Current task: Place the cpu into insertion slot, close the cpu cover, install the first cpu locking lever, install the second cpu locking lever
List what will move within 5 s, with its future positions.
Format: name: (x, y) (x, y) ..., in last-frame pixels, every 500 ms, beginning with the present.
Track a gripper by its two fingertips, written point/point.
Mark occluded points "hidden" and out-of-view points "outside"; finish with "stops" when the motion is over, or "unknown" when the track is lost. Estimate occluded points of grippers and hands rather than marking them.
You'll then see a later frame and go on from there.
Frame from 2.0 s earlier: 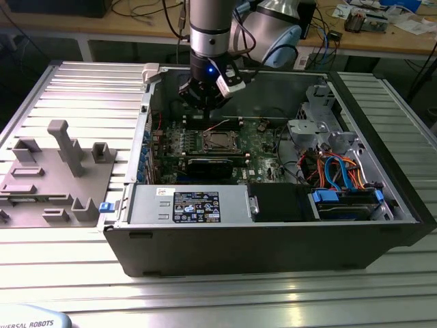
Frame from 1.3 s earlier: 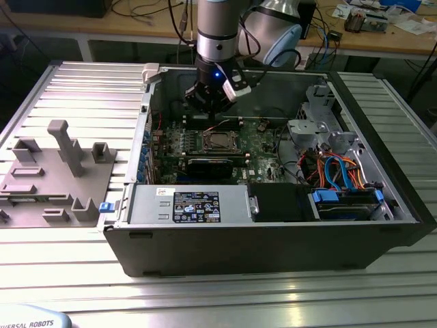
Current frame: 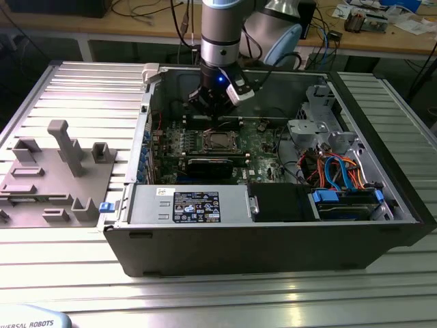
gripper: (213, 126)/(213, 126) (216, 128)/(216, 128) (217, 130)/(217, 130) (218, 131)/(218, 131) (219, 132)/(219, 132) (224, 132)/(224, 132) (227, 132)/(227, 132) (228, 132)/(228, 132) (230, 137)/(230, 137) (232, 129)/(231, 129) (232, 128)/(231, 128)

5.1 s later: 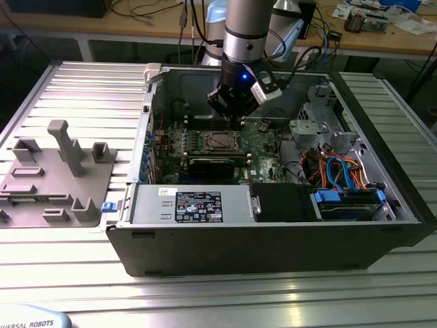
gripper: (232, 128)/(231, 128) (232, 128)/(232, 128) (232, 128)/(232, 128) (232, 132)/(232, 132) (233, 135)/(232, 135) (232, 136)/(232, 136) (231, 138)/(231, 138) (229, 141)/(228, 141) (221, 143)/(221, 143) (211, 144)/(211, 144) (206, 148)/(205, 148)

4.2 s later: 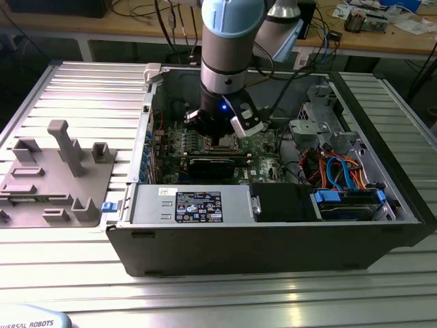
gripper: (218, 143)/(218, 143) (210, 146)/(209, 146) (204, 150)/(203, 150) (203, 151)/(203, 151) (202, 150)/(202, 150) (202, 149)/(201, 149) (202, 150)/(201, 150) (202, 148)/(202, 148) (208, 147)/(208, 147) (214, 146)/(213, 146) (217, 145)/(217, 145)

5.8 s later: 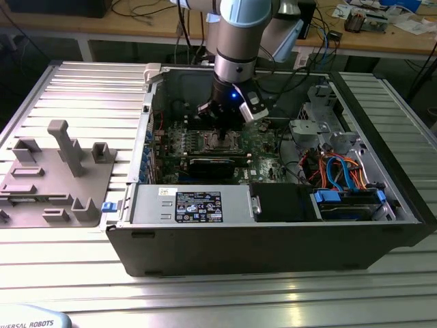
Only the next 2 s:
gripper: (221, 139)/(221, 139) (222, 137)/(221, 137) (222, 132)/(222, 132) (223, 128)/(222, 128) (223, 128)/(222, 128)

